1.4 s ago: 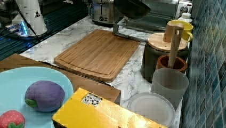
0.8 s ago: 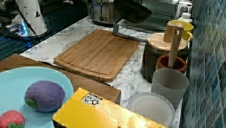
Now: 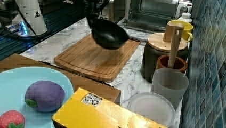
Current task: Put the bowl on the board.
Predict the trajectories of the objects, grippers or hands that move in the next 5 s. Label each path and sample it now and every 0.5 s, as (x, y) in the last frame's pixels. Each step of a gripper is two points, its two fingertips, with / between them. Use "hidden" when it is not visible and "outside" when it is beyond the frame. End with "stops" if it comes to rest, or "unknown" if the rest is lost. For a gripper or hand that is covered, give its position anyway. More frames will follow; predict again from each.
black bowl: (110, 34) (94, 43) (86, 48) (87, 50) (86, 52) (85, 54) stops
black robot gripper: (91, 28)/(94, 28) (75, 36)/(78, 35) (68, 41)/(71, 40) (68, 42)/(73, 41) (66, 44)/(75, 42) (65, 45)/(76, 43) (66, 43)/(77, 41) (66, 42)/(77, 41) stops

